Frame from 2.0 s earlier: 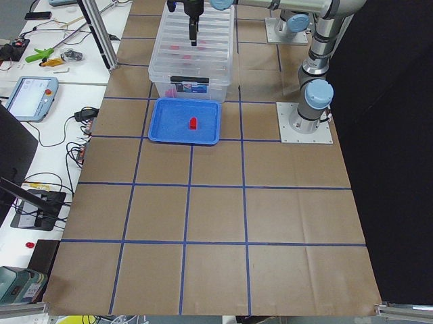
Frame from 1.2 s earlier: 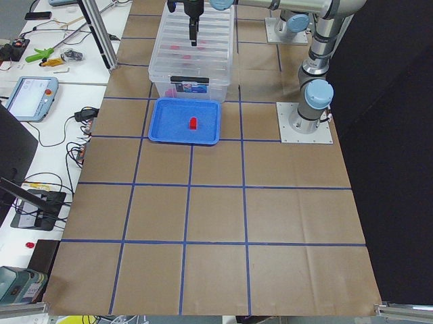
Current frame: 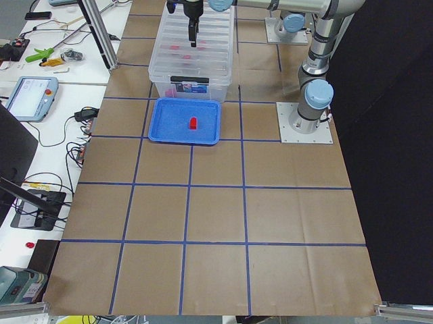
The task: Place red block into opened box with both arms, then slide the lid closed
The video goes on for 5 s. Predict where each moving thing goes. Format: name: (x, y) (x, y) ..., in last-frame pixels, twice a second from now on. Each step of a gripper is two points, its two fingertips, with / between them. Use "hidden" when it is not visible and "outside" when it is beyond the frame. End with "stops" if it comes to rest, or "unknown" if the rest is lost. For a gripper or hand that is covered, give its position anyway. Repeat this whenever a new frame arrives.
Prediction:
clear ribbed plastic lid: (195, 38) (195, 38) (195, 37) (196, 34) (196, 30) (197, 24) (197, 18) (198, 13) (198, 11) stops
robot's left gripper: (194, 47)/(197, 34) (194, 48)/(200, 36) (191, 49)/(199, 37) (189, 52)/(199, 40) (185, 65)/(198, 53) (182, 79)/(198, 69) (179, 93)/(197, 87) (178, 106)/(196, 105) (184, 117)/(202, 117) (189, 121)/(206, 121) (189, 122)/(203, 122)
robot's right gripper: outside outside (209, 5)/outside (208, 5)/outside (208, 1)/outside outside outside outside outside outside outside

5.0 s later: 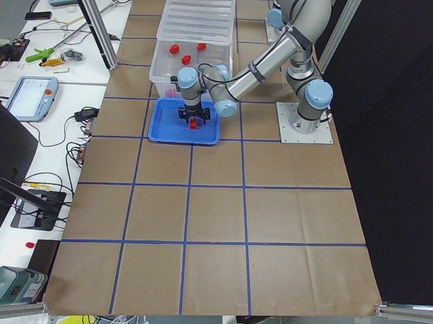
red block: (194, 123) (193, 121) (193, 107) (192, 86) (192, 65) (194, 67) (196, 71) hidden hidden hidden hidden
robot's left gripper: (189, 122)/(204, 122) (192, 122)/(198, 122) (189, 110)/(196, 110) (187, 86)/(194, 86) (188, 64)/(196, 64) (191, 62)/(197, 62) (195, 77)/(201, 77) (197, 83)/(203, 83) (194, 81)/(206, 81) (194, 65)/(209, 64) (198, 48)/(214, 44)

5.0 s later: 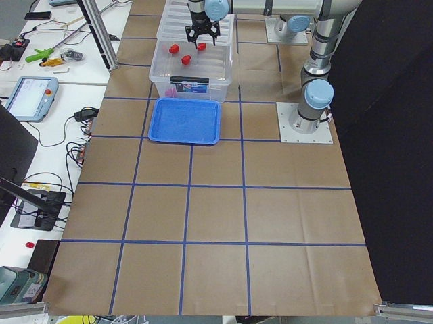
clear ribbed plastic lid: (199, 7) (199, 7) (199, 7) (199, 7) (199, 7) (199, 7) (199, 9) (198, 11) (198, 14) (197, 17) (197, 20)
robot's left gripper: (197, 49)/(214, 46) (198, 45)/(213, 38) (194, 47)/(202, 36) (196, 47)/(200, 35) stops

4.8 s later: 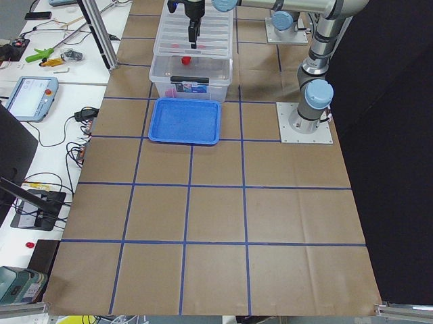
clear ribbed plastic lid: (197, 19) (197, 22) (196, 25) (196, 29) (196, 32) (195, 35) stops
robot's right gripper: outside outside outside outside outside (207, 1)/outside (206, 0)/outside outside outside outside outside

